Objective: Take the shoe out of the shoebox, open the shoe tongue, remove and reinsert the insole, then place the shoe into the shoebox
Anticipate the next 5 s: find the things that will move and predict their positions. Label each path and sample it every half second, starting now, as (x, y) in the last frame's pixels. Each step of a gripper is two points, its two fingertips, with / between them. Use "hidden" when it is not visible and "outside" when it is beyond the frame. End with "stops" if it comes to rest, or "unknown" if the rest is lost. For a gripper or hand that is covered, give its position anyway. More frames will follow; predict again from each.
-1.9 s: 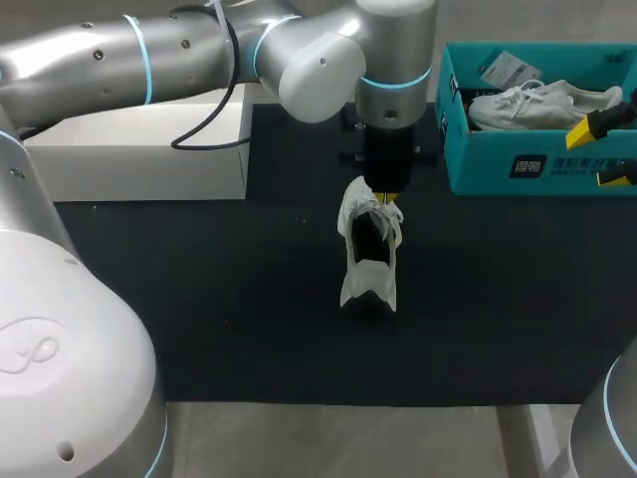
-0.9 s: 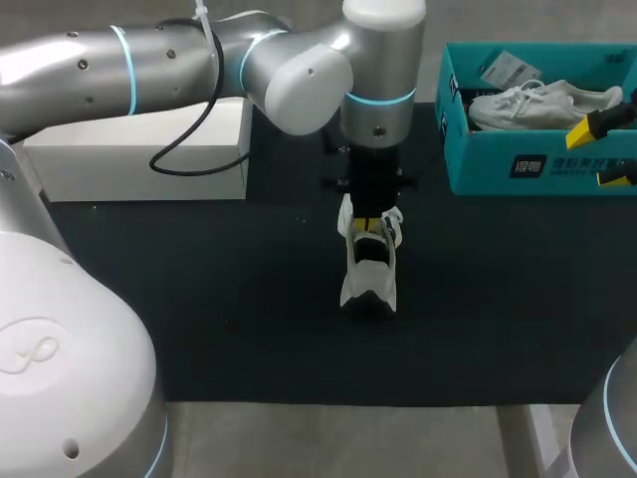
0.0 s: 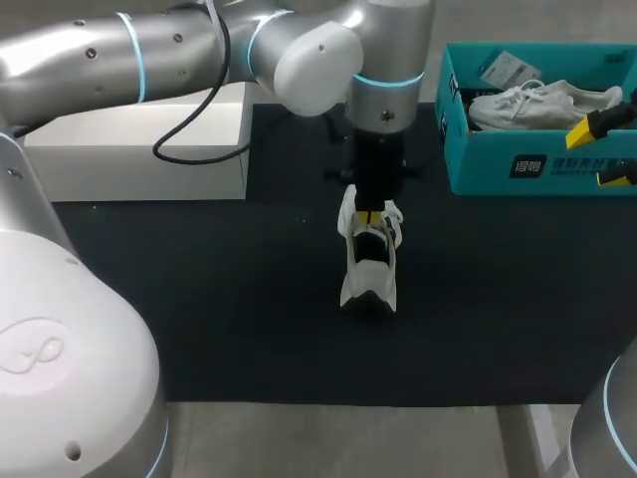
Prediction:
robot's left gripper: (368, 222)/(368, 222) (370, 228)/(370, 228) (370, 216)/(370, 216) (373, 219)/(373, 219) (383, 229)/(383, 229) (382, 234)/(382, 234) (379, 255)/(379, 259) (373, 249)/(376, 286) (376, 257)/(376, 299) (376, 270)/(375, 312) (374, 273)/(372, 314)

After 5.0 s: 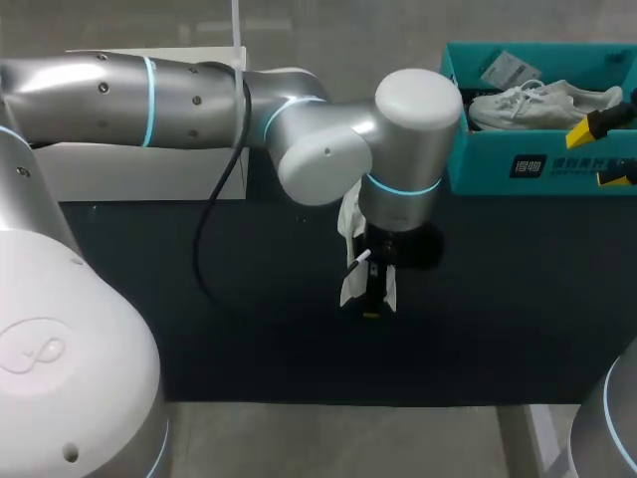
white sneaker with black N logo: (369, 246) (369, 246) (377, 241) (377, 223) (376, 189) (377, 165) (386, 145) (398, 122) (404, 119) (387, 104) (327, 97)
robot's left gripper: (374, 273)/(372, 314) (375, 290)/(373, 308) (375, 295)/(375, 304) (376, 284)/(377, 294) (376, 252)/(377, 262) (379, 229)/(381, 239) (384, 228)/(386, 238) (399, 186)/(402, 195) (404, 182)/(407, 191) (388, 165)/(391, 174) (331, 141)/(332, 149)

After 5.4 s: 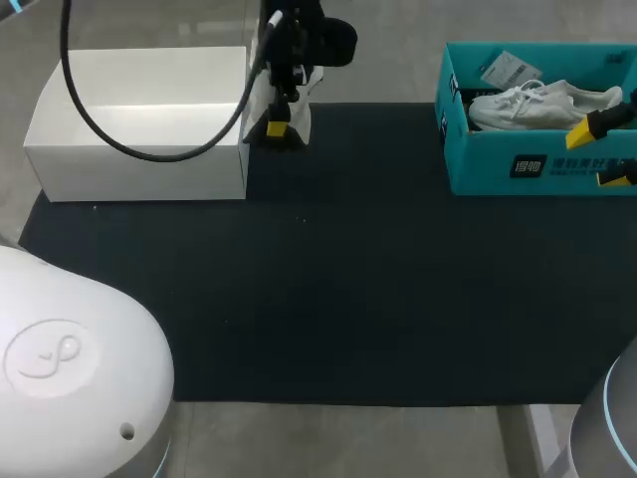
white sneaker with black N logo: (283, 92) (214, 83) (181, 78) (176, 78) (148, 65) (99, 55) (84, 55) (72, 55) (69, 55) (86, 56) (104, 63)
robot's left gripper: (275, 126)/(276, 134) (196, 113)/(196, 119) (163, 104)/(163, 110) (161, 106)/(162, 111) (134, 95)/(134, 101) (84, 83)/(85, 89) (57, 79)/(58, 85) (47, 83)/(48, 88) (52, 79)/(51, 84) (33, 82)/(27, 87) (32, 85)/(22, 88)

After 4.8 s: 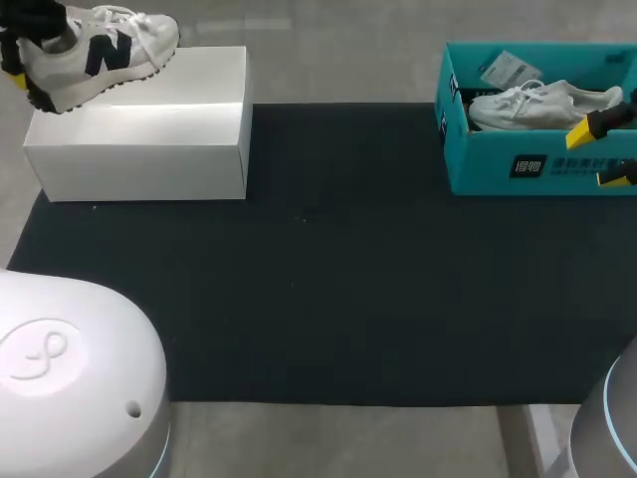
white sneaker with black N logo: (98, 57) (112, 79) (118, 85) (121, 79) (122, 67) (122, 60) (126, 73) (135, 95) (143, 117) (143, 130) (141, 143)
robot's left gripper: (32, 84)/(24, 88) (31, 86)/(20, 87) (32, 86)/(20, 85) (39, 71)/(28, 70) (37, 71)/(26, 70) (40, 63)/(30, 65) (52, 75)/(42, 75) (66, 103)/(57, 103) (71, 120)/(62, 120) (72, 135)/(63, 135) (72, 150)/(63, 151)

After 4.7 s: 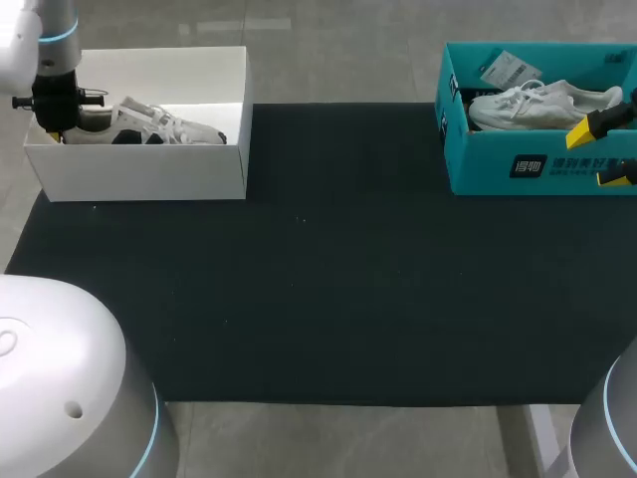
white sneaker with black N logo: (142, 135) (140, 148) stops
robot's left gripper: (71, 140)/(62, 141) (73, 153)/(64, 154) (76, 163)/(67, 164) (89, 140)/(47, 143) (81, 100)/(34, 111) (72, 54)/(20, 64) (53, 26)/outside stops
robot's right gripper: (567, 146)/(595, 179) (567, 146)/(595, 179) (567, 146)/(595, 179) (567, 146)/(595, 179) (567, 146)/(595, 179) (569, 149)/(602, 179) (590, 114)/(635, 133) (601, 91)/outside (602, 84)/outside (610, 73)/outside (609, 55)/outside

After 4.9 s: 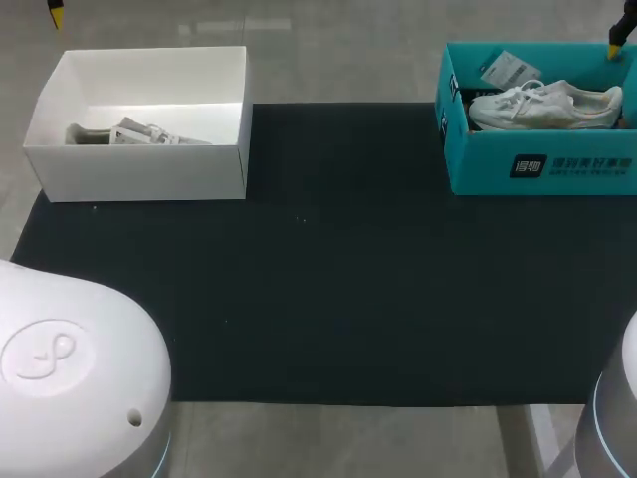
robot's right gripper: (610, 57)/outside (615, 57)/outside (610, 65)/outside (611, 71)/outside (604, 70)/outside (599, 85)/outside (597, 93)/outside (594, 99)/(635, 108) (591, 109)/(633, 118) (601, 113)/(624, 117) (608, 119)/(620, 121)

